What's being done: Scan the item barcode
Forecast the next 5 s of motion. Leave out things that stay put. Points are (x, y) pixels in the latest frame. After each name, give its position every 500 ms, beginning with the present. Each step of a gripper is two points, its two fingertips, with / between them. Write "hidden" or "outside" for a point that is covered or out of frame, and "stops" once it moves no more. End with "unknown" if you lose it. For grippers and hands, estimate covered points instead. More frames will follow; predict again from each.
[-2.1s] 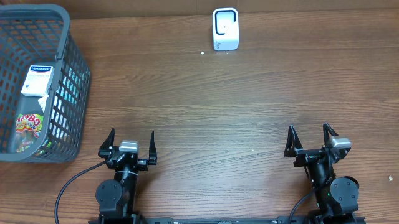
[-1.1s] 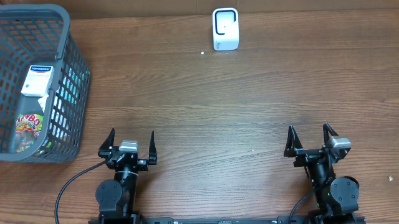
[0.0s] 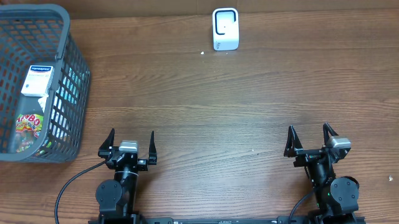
robot's left gripper: (115, 130)/(149, 132) (115, 130)/(149, 131) (118, 134)/(152, 136) (123, 118)/(157, 123) (124, 97)/(158, 99) (101, 77)/(138, 69) (5, 79)/(40, 49) outside/(20, 44) (33, 85)/(54, 64) (51, 88)/(71, 74) (56, 88)/(77, 74)

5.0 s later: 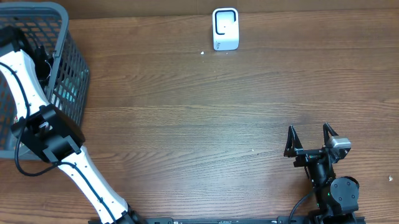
teal packet: (65, 88) (67, 88) (67, 88) (67, 88) (65, 88) (40, 76) (66, 47) (178, 90) (176, 102) (174, 114) (173, 119)
robot's left gripper: (56, 88)/(77, 74) (61, 87)/(82, 73) (69, 84)/(85, 77) (76, 84)/(76, 84) (73, 89)/(73, 89) (41, 72)/(41, 72) (73, 43)/(73, 43) (181, 84)/(181, 84) (174, 109)/(194, 107) (139, 58)/(166, 53) (11, 90)/(35, 68)

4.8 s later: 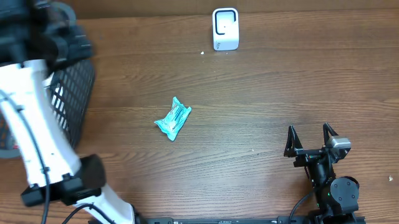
white tube with gold cap: (55, 114) (55, 114) (55, 114) (55, 114) (55, 115) (47, 106) (19, 60) (110, 41) (182, 78) (206, 102) (205, 109)
robot's left gripper: (56, 66)/(83, 50) outside/(22, 82) (33, 117)/(54, 99) (47, 132)/(67, 115) (59, 132)/(68, 125) (59, 125)/(59, 125) (13, 67)/(13, 67) (105, 50)/(105, 50) (205, 95)/(205, 95) (197, 118)/(197, 118) (195, 115)/(221, 113)

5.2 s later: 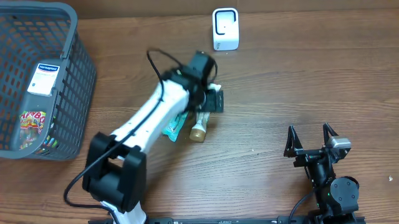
colourful Haribo bag: (36, 131) (36, 131) (36, 131) (36, 131) hidden hidden hidden hidden (42, 82) (120, 70) (142, 100)
robot's left gripper: (191, 107)/(218, 105) (76, 10)/outside outside/(26, 55) (18, 130)/(42, 107) (34, 142)/(59, 123) (25, 137)/(52, 119) (37, 135)/(41, 133) (38, 121)/(38, 121) (22, 58)/(22, 58) (124, 72)/(124, 72) (148, 102)/(148, 102)

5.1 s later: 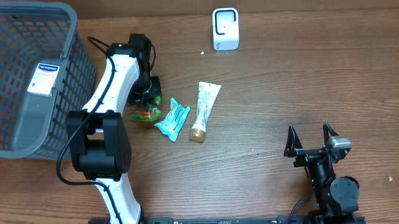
robot's left gripper: (148, 103)/(150, 102) (138, 79)/(161, 74) (16, 42)/(50, 23) (10, 62)/(39, 44) (20, 70)/(49, 57) (30, 70)/(58, 60) outside outside/(30, 54) (19, 114)/(19, 114) (16, 142)/(16, 142) outside

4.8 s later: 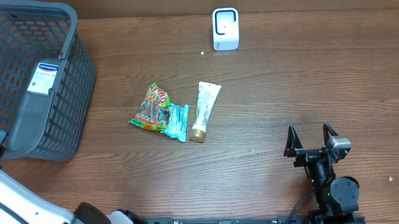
grey plastic basket: (41, 80) (41, 80) (41, 80) (38, 85) (34, 91) stops
white Hansaplast box: (43, 78) (43, 78) (43, 78) (40, 83) (33, 91) stops
robot's left gripper: outside outside outside (10, 151)/(10, 151) (11, 159)/(11, 159) outside outside outside outside/(29, 60) (12, 90)/(42, 76) (22, 96)/(47, 85)

